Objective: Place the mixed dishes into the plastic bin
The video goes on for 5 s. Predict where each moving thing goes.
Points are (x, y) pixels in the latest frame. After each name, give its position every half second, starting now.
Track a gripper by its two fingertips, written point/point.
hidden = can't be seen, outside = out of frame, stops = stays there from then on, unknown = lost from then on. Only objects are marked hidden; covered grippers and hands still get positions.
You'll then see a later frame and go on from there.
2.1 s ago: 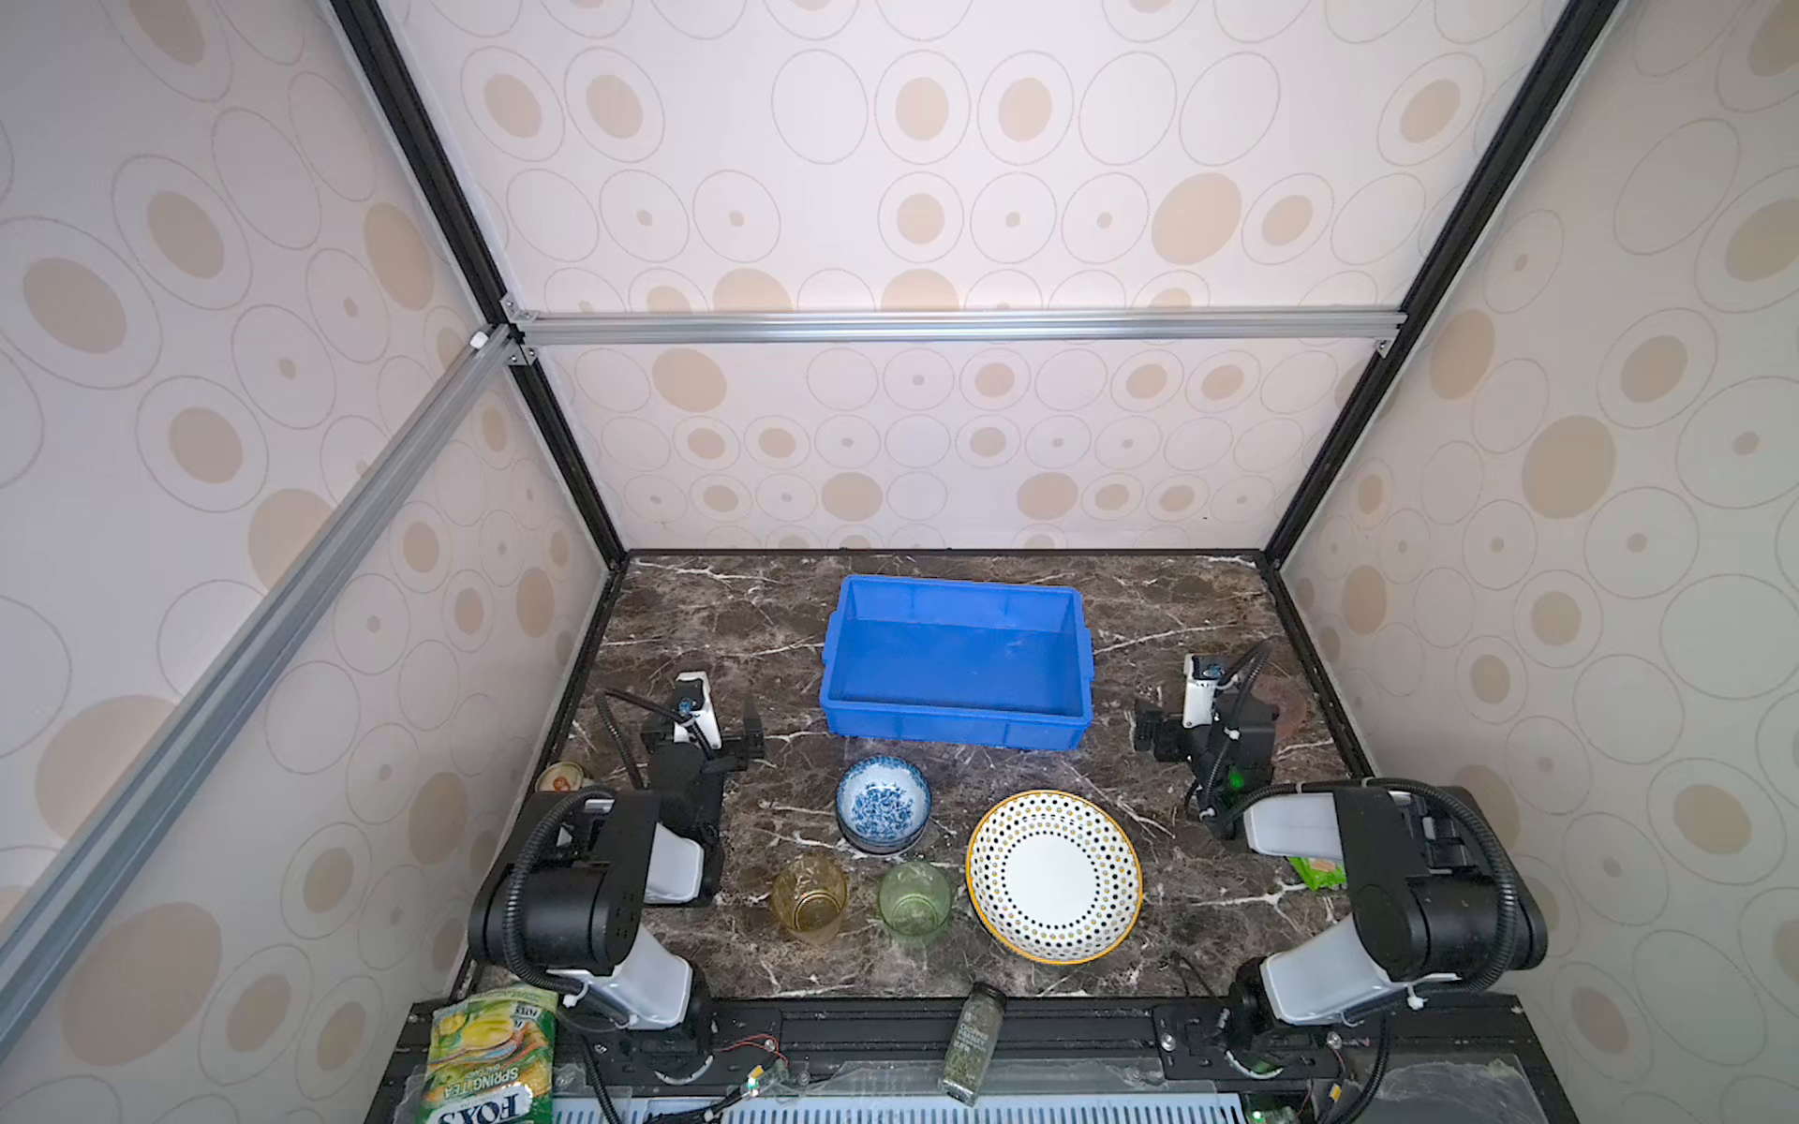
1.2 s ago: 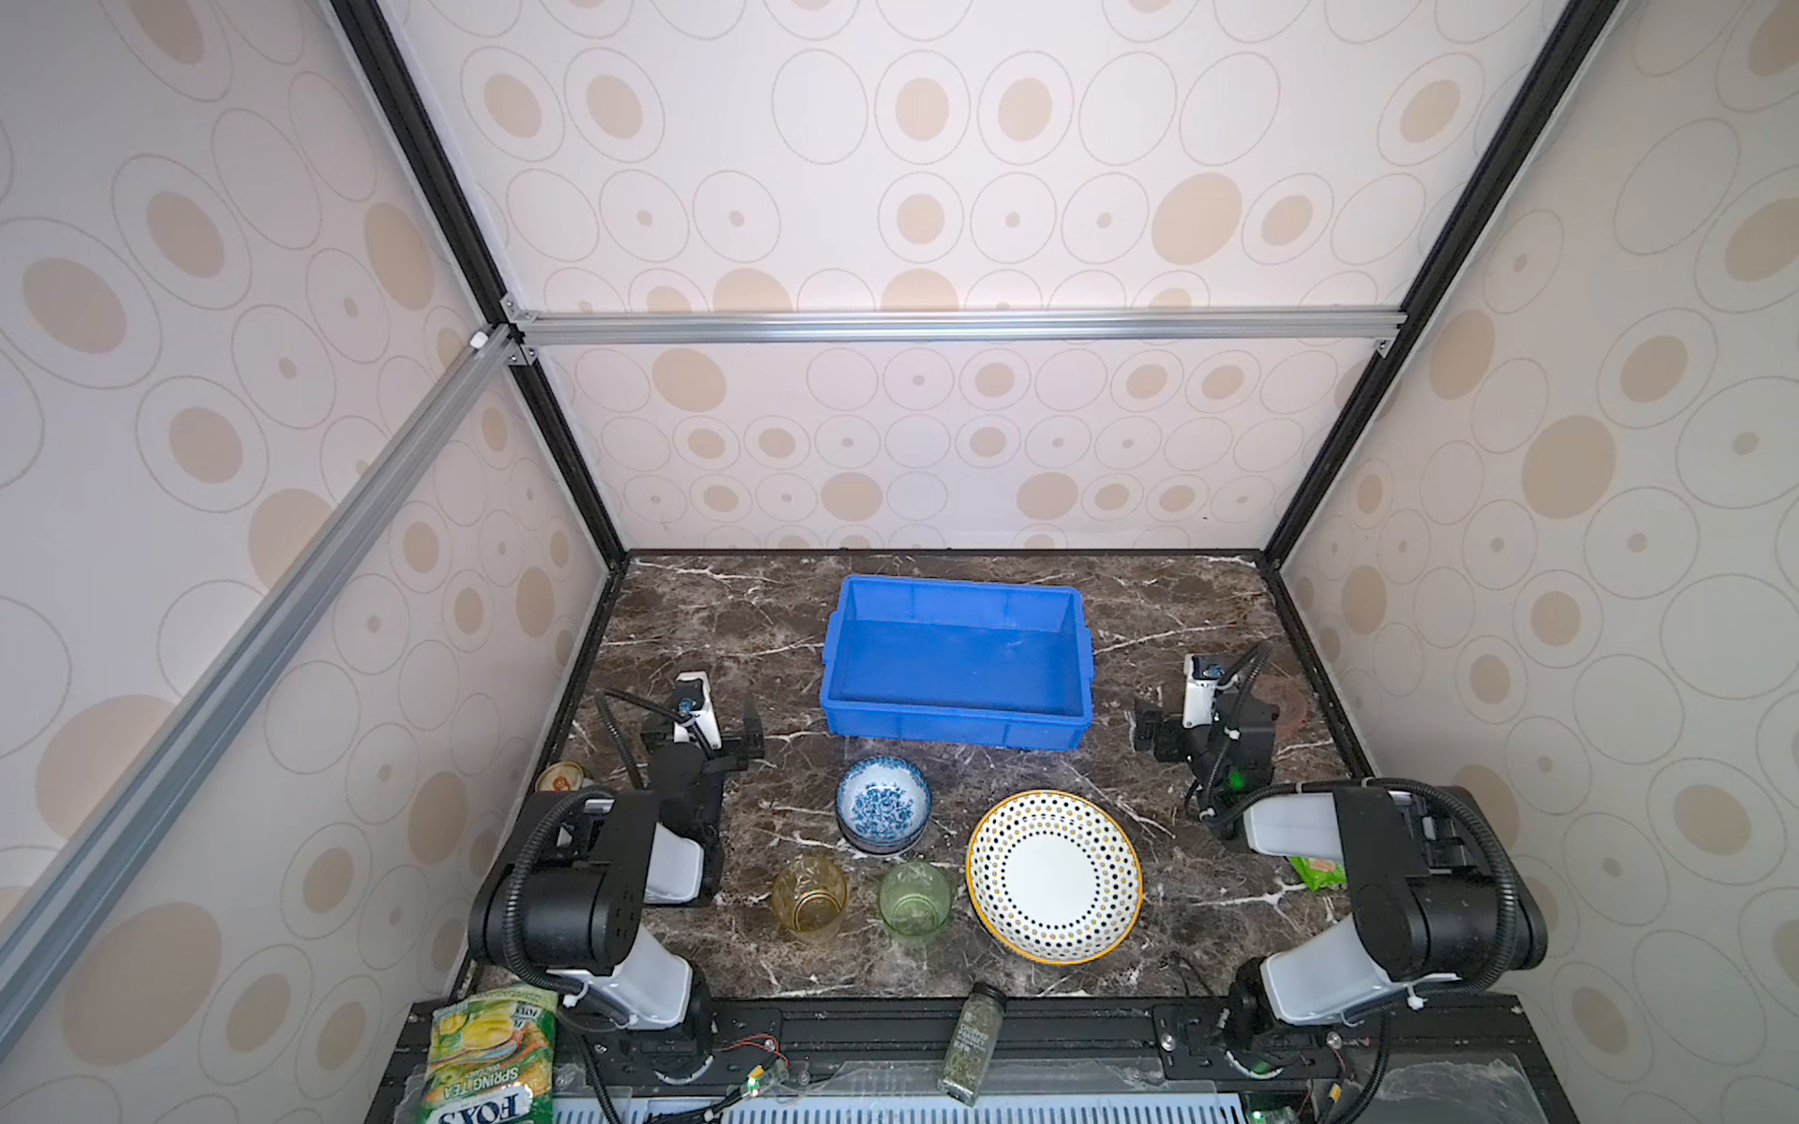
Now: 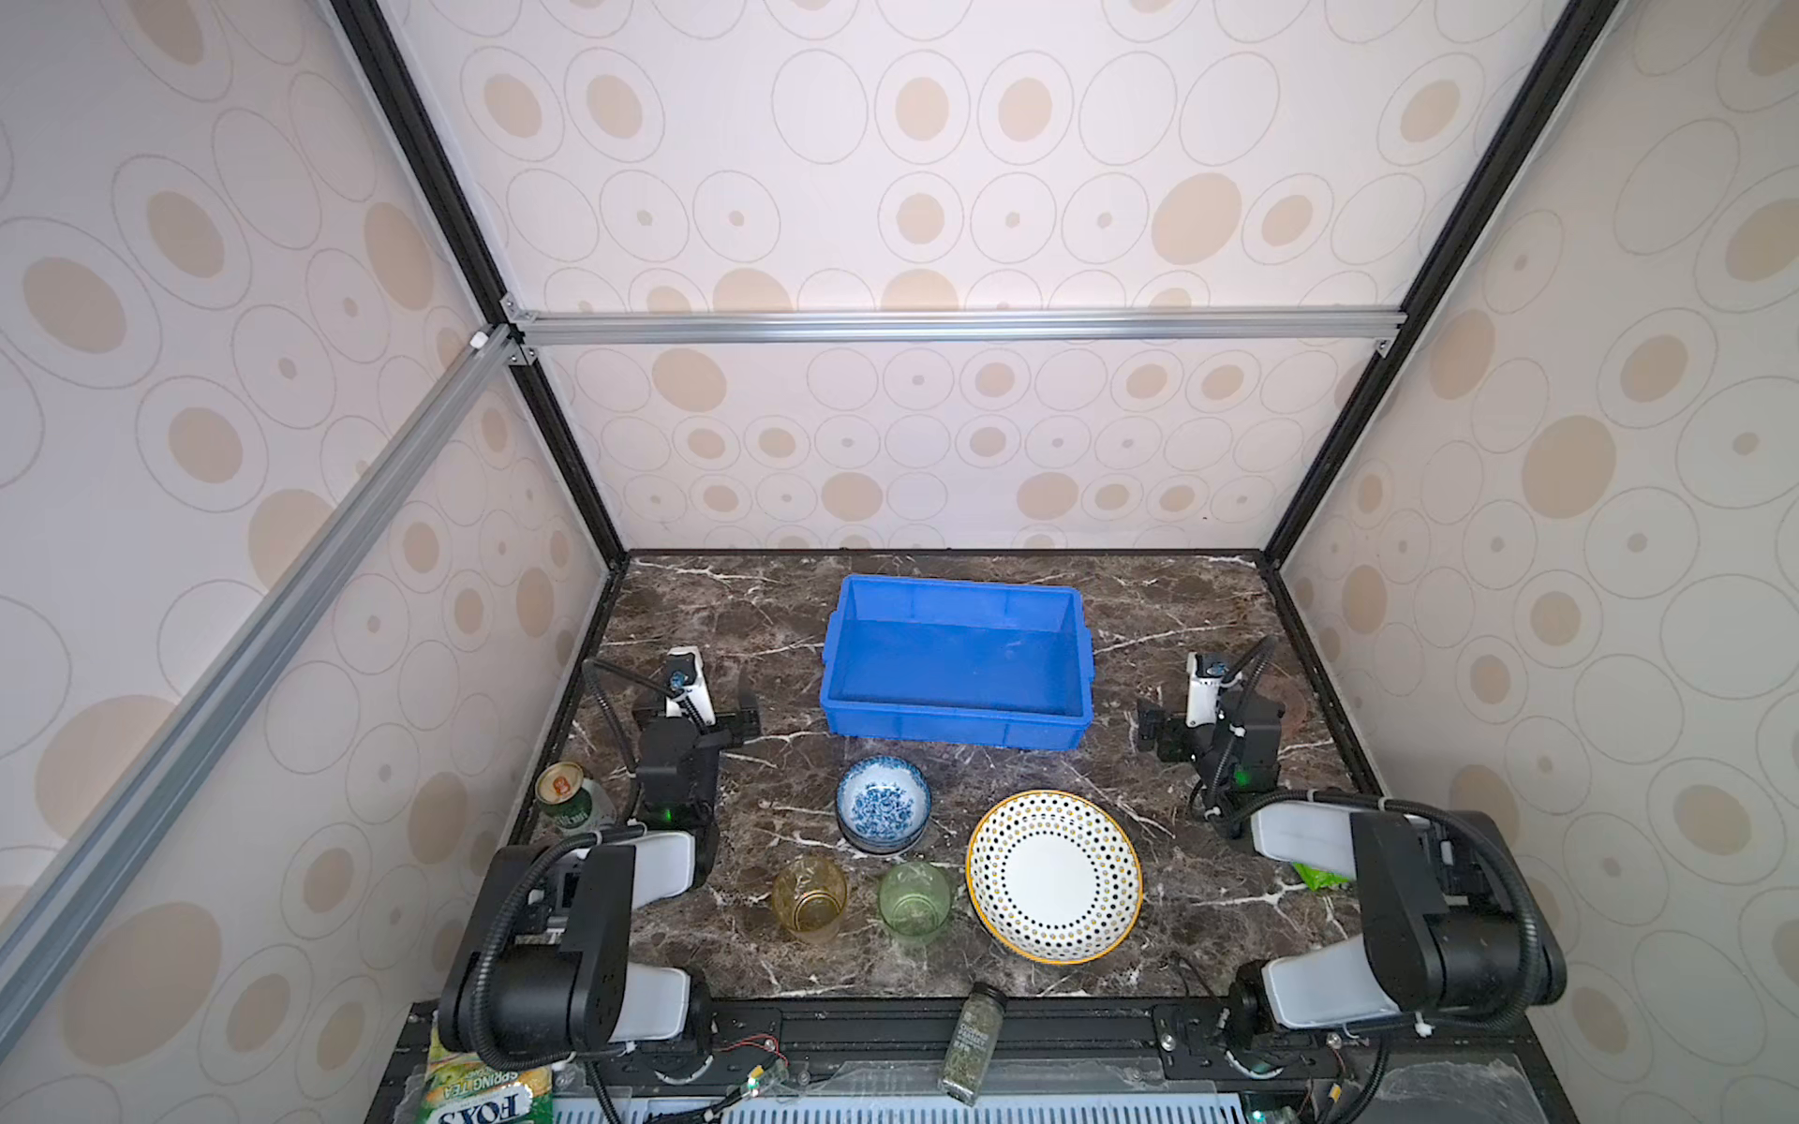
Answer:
robot's left gripper: (670, 677)/(741, 670) (691, 639)/(764, 634) (812, 613)/(880, 631) (977, 655)/(1033, 695) (1005, 716)/(1051, 754) (994, 762)/(1031, 792) (984, 786)/(1019, 815) (974, 796)/(1010, 825) (964, 814)/(996, 840) (970, 824)/(999, 846) (971, 835)/(994, 853)
robot's right gripper: (1140, 702)/(1205, 700) (1158, 694)/(1226, 699) (1163, 705)/(1234, 717) (1146, 752)/(1208, 767) (1138, 790)/(1188, 808) (1118, 830)/(1160, 842) (1118, 848)/(1149, 856) (1126, 860)/(1145, 865) (1132, 871)/(1142, 874) stops

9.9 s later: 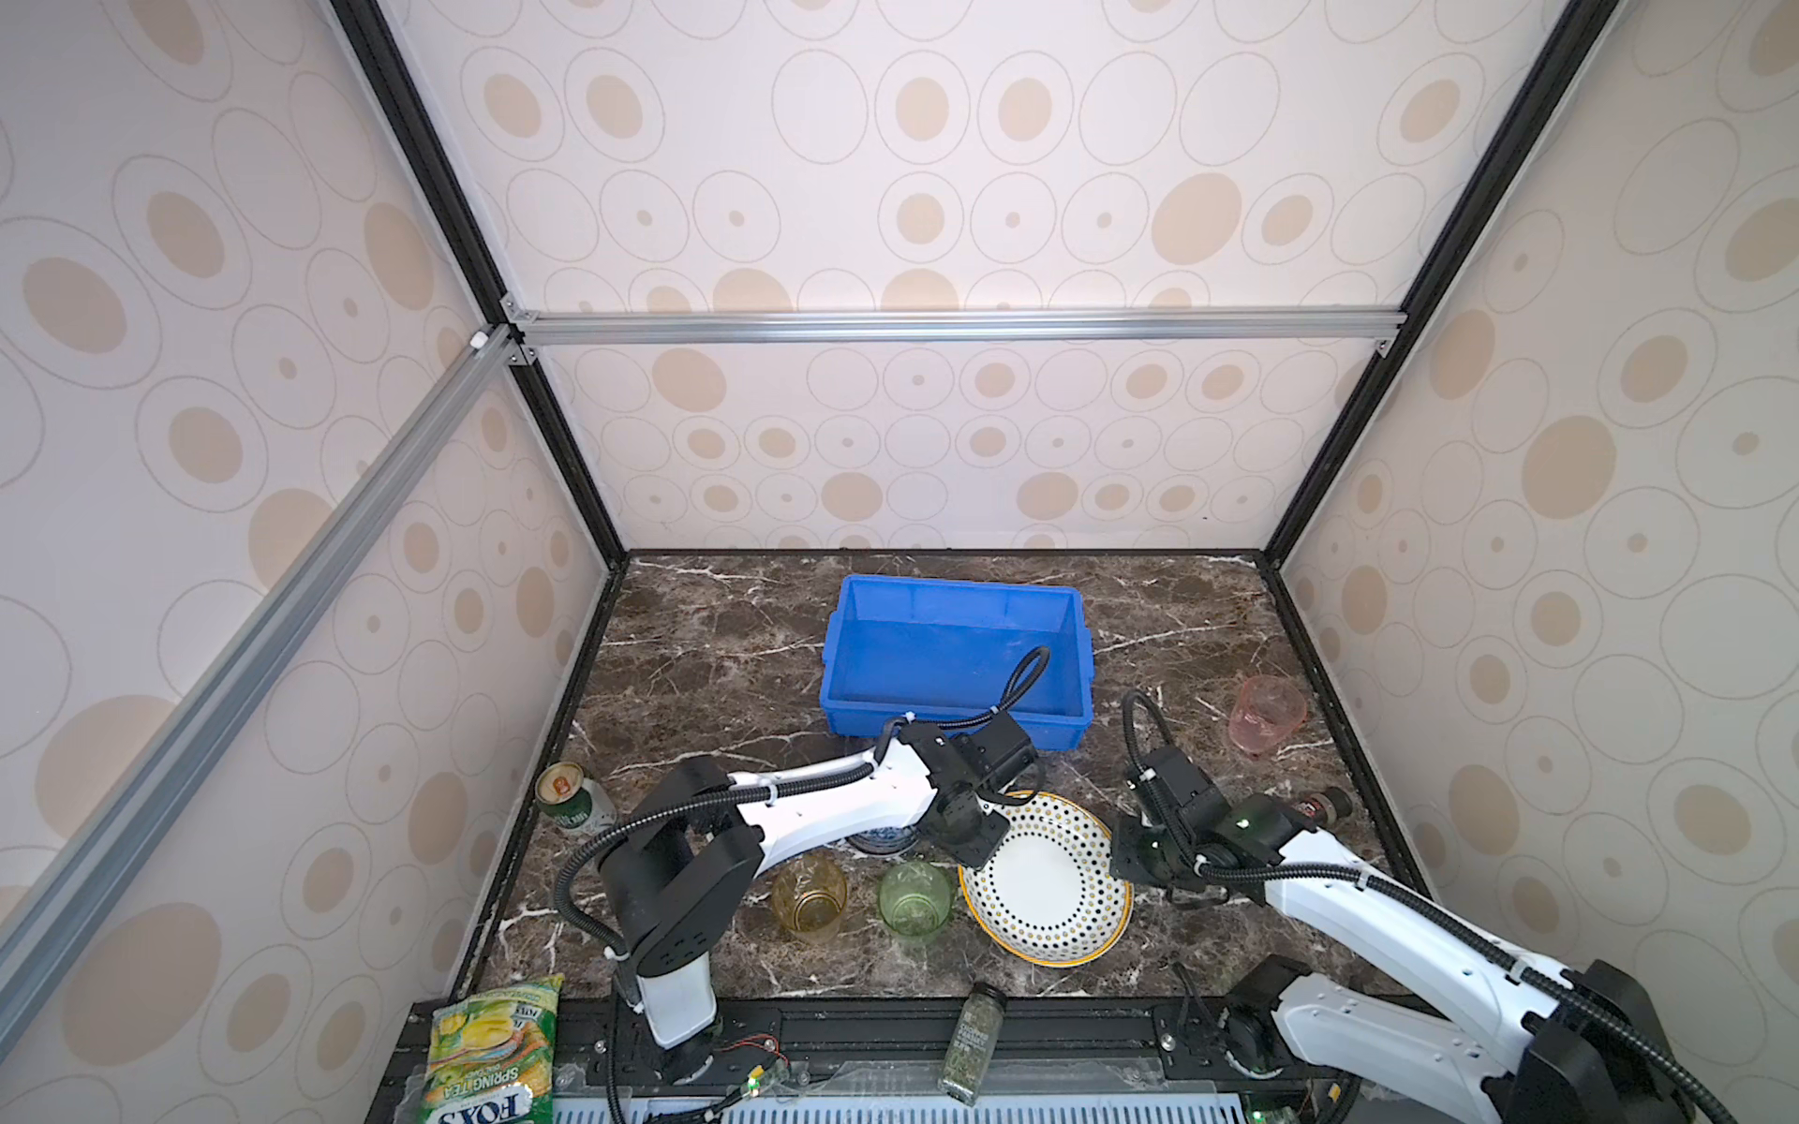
white dotted plate with yellow rim: (1046, 880) (1043, 873) (1046, 867) (1039, 859) (1027, 837) (1019, 785) (1000, 693) (978, 631) (957, 627) stops
robot's left gripper: (970, 845)/(982, 853) (977, 834)/(983, 837) (987, 819)/(991, 821) (989, 806)/(990, 806) (971, 792)/(972, 793) (962, 735)/(964, 736) (930, 657)/(932, 657) (909, 599)/(911, 599) stops
robot's right gripper: (1121, 858)/(1123, 859) (1122, 860)/(1125, 861) (1127, 847)/(1131, 848) (1141, 815)/(1147, 816) (1153, 796)/(1159, 798) (1149, 768)/(1156, 768) (1138, 734)/(1146, 735) (1129, 717)/(1140, 717) (1115, 694)/(1128, 695) stops

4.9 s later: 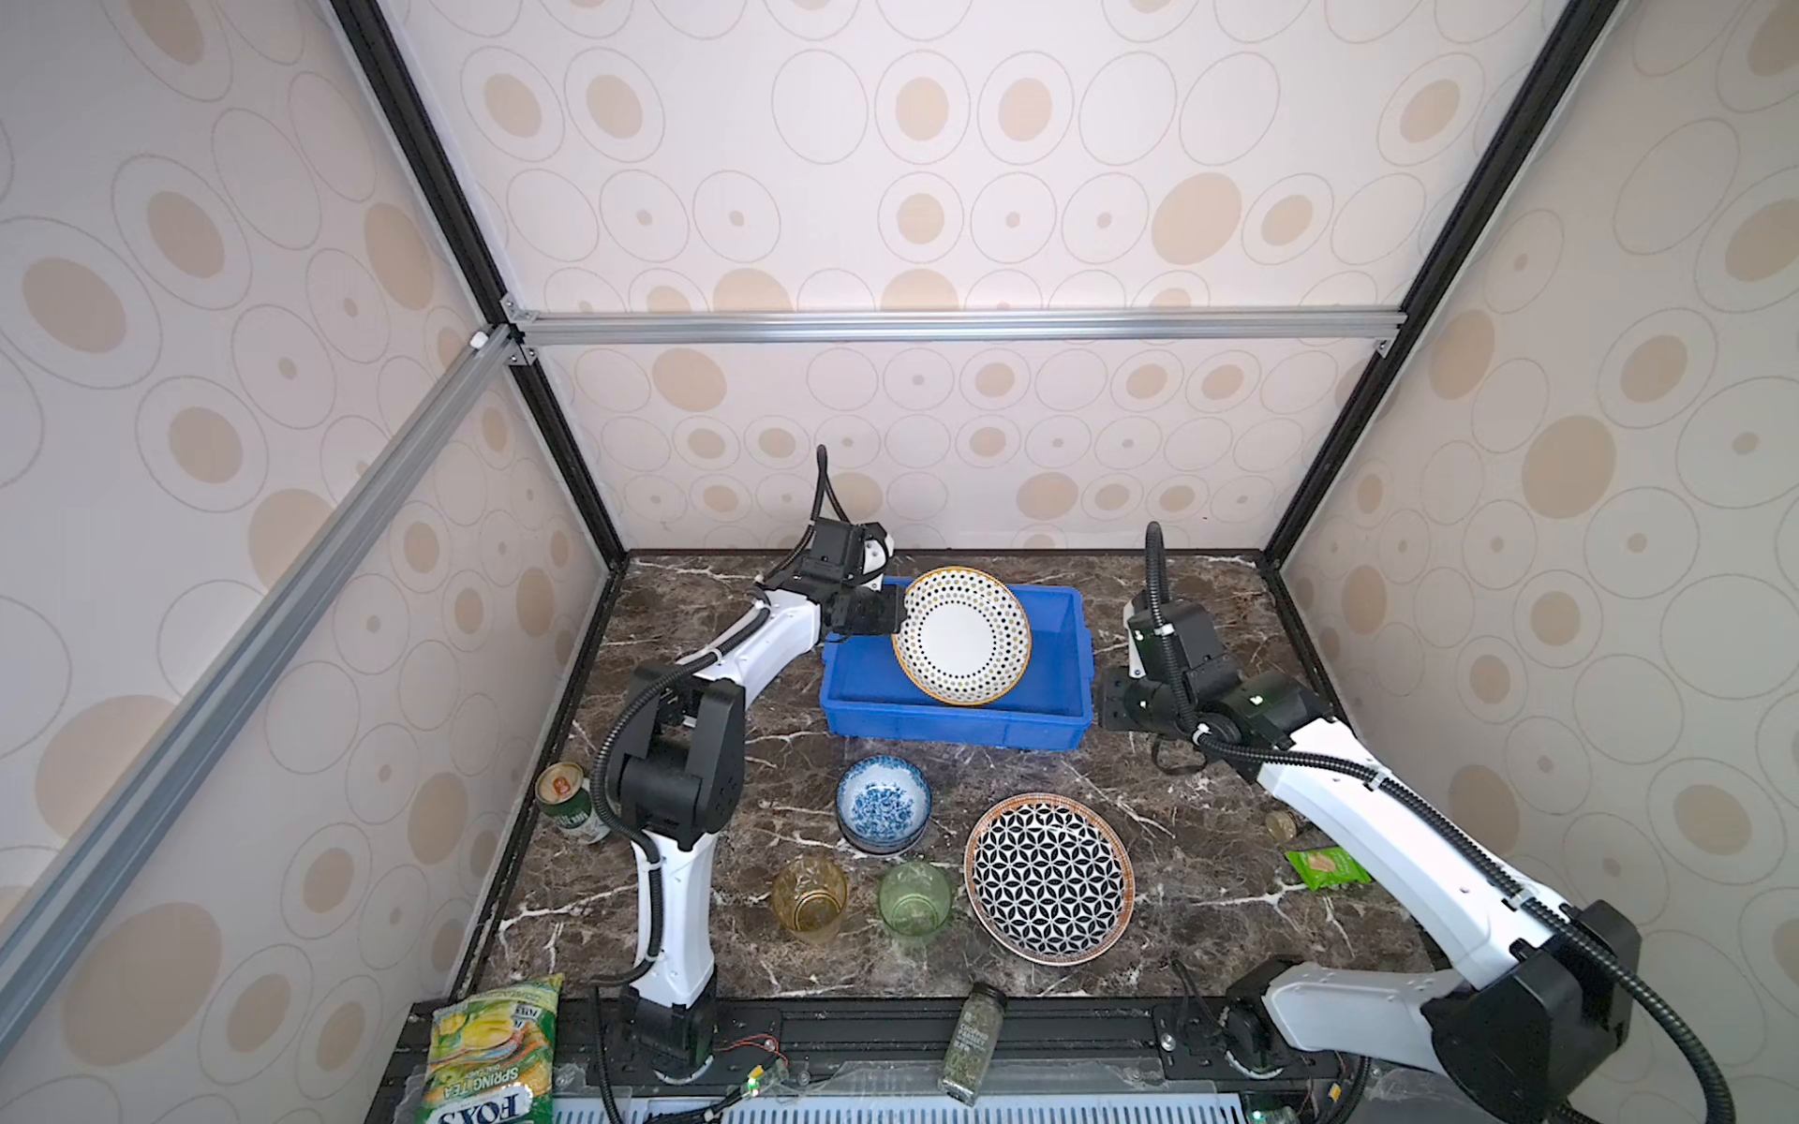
robot's left gripper: (903, 610)/(904, 610) (899, 618)/(900, 618) (895, 636)/(896, 635) (887, 642)/(888, 641) (883, 645)/(884, 645) (885, 651)/(886, 650) (886, 658)/(888, 658) (883, 664)/(891, 663) (871, 668)/(891, 668) (870, 656)/(891, 655) (864, 612)/(887, 611)
robot's right gripper: (1104, 690)/(1118, 691) (1099, 694)/(1113, 695) (1096, 695)/(1111, 695) (1096, 699)/(1112, 700) (1095, 708)/(1111, 708) (1095, 711)/(1112, 712) (1095, 719)/(1112, 720) (1096, 723)/(1112, 723) (1094, 721)/(1111, 721) (1091, 721)/(1108, 722) (1080, 732)/(1095, 732)

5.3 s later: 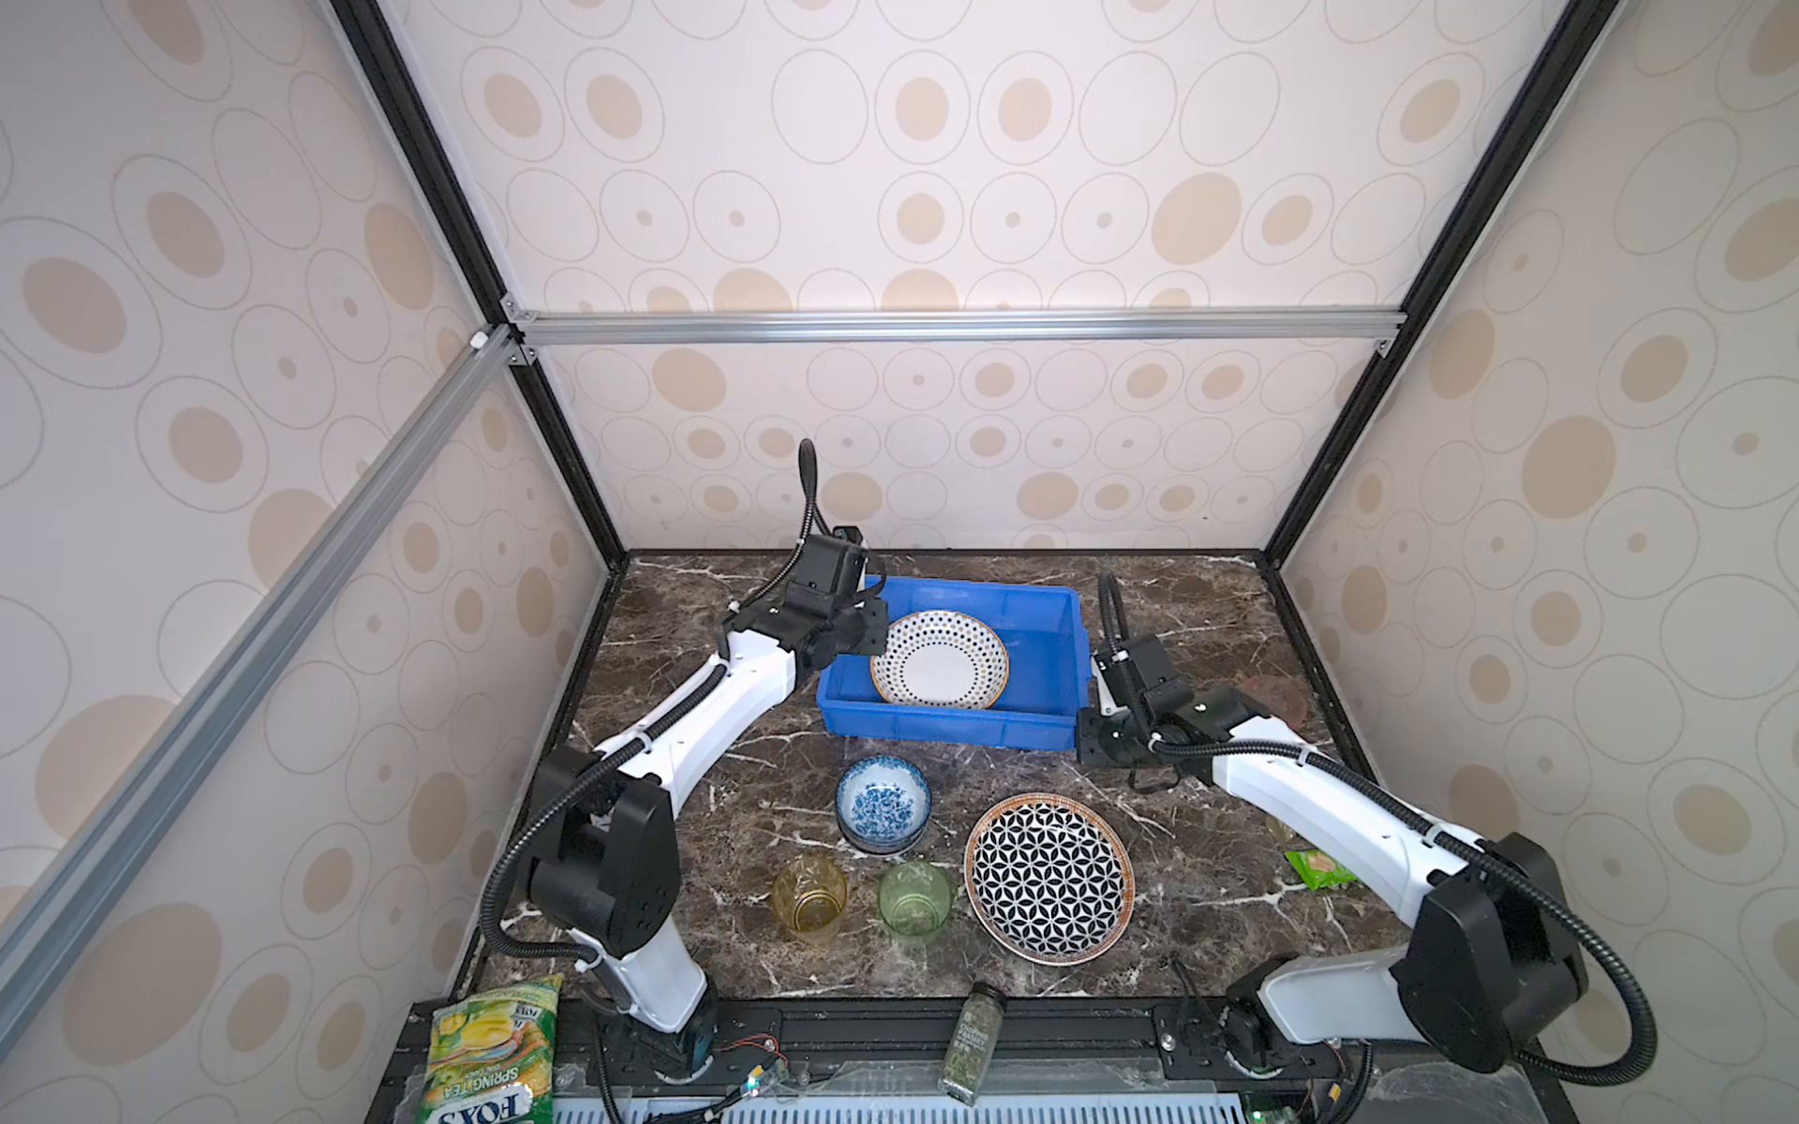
robot's left gripper: (861, 620)/(884, 620) (889, 651)/(912, 655) (931, 689)/(954, 697) (967, 749)/(988, 761) (987, 797)/(1007, 812) (986, 818)/(1005, 834) stops
robot's right gripper: (1080, 741)/(1095, 741) (1087, 753)/(1103, 754) (1105, 781)/(1124, 782) (1107, 806)/(1128, 807) (1114, 826)/(1135, 828) (1116, 831)/(1138, 834) (1117, 847)/(1140, 850) (1119, 852)/(1141, 855) (1116, 856)/(1138, 859) (1119, 865)/(1139, 868) (1121, 870)/(1133, 872)

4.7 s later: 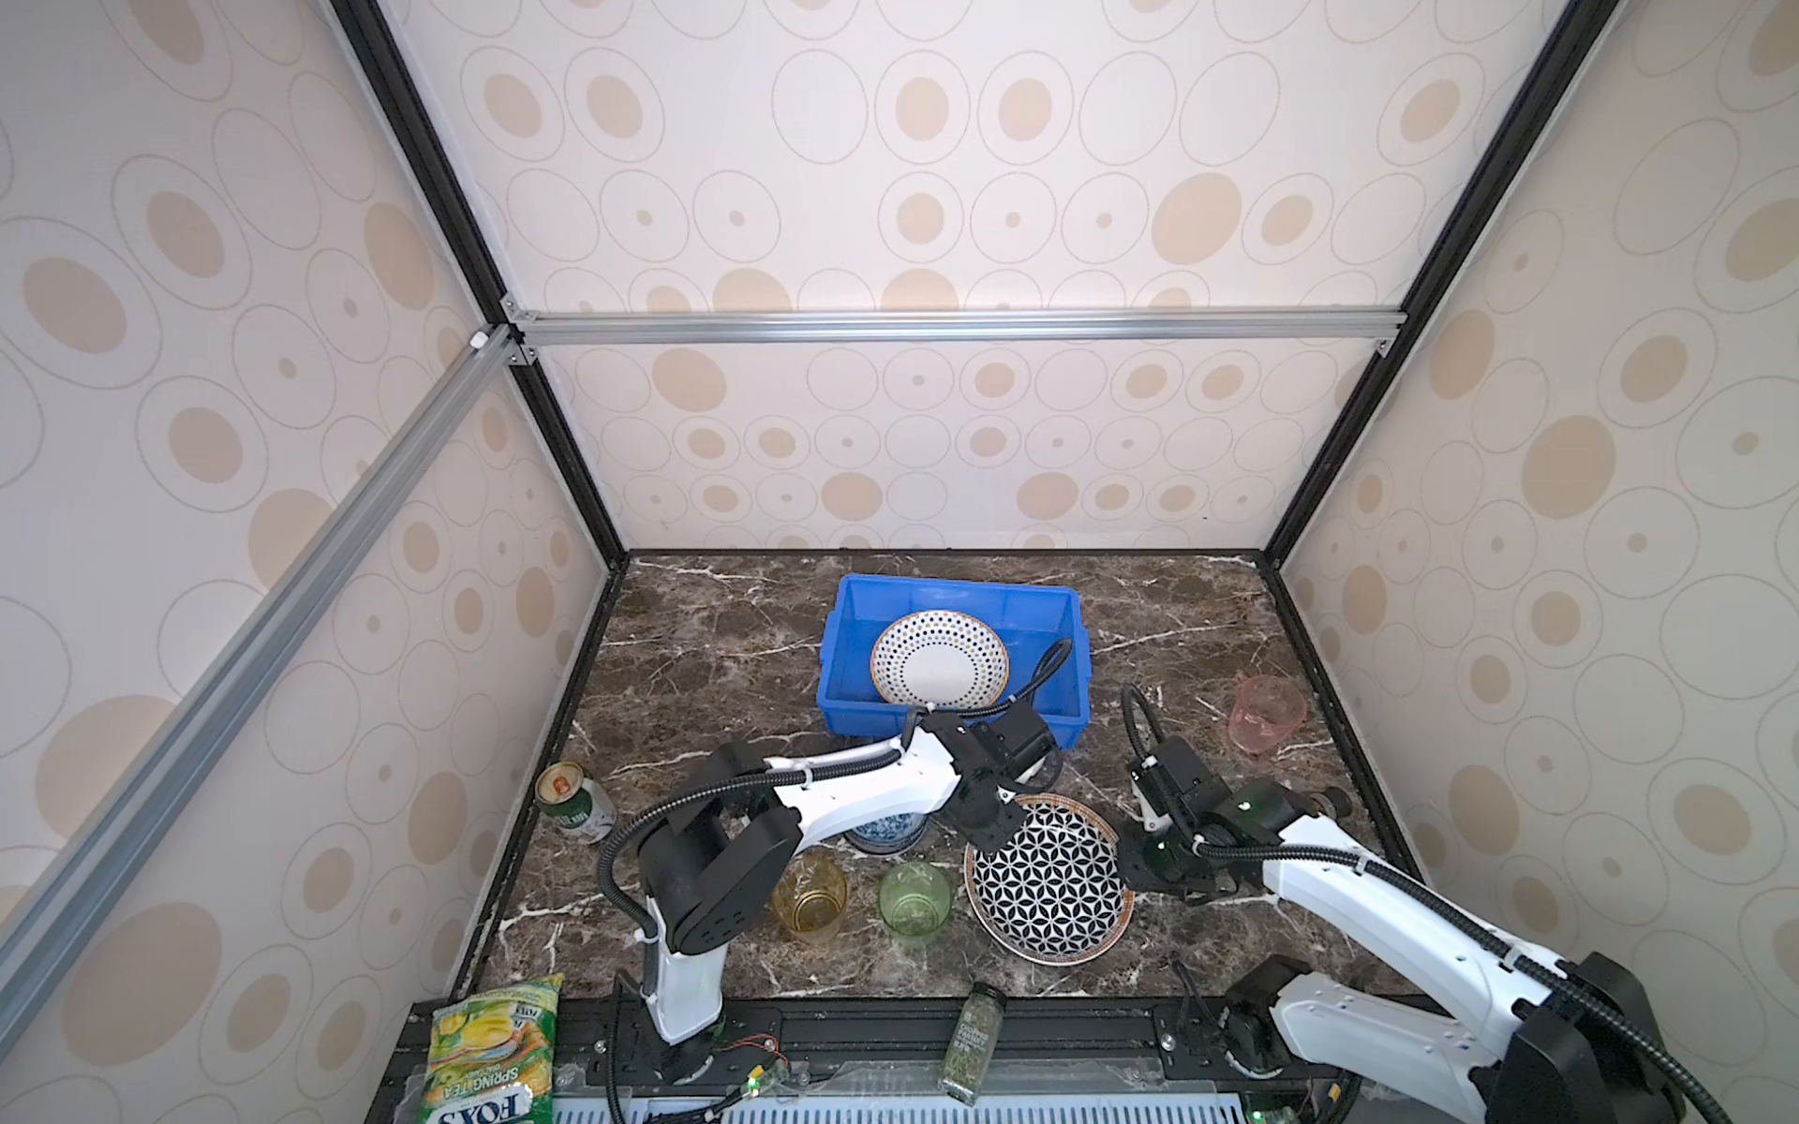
robot's right gripper: (1121, 871)/(1138, 874) (1122, 871)/(1132, 873) (1127, 871)/(1131, 871) (1127, 870)/(1131, 871) (1127, 870)/(1129, 870) (1123, 864)/(1125, 864) (1117, 861)/(1118, 862) (1118, 862)/(1119, 863) (1107, 860)/(1123, 862) (1101, 825)/(1119, 828) (1112, 805)/(1131, 807)

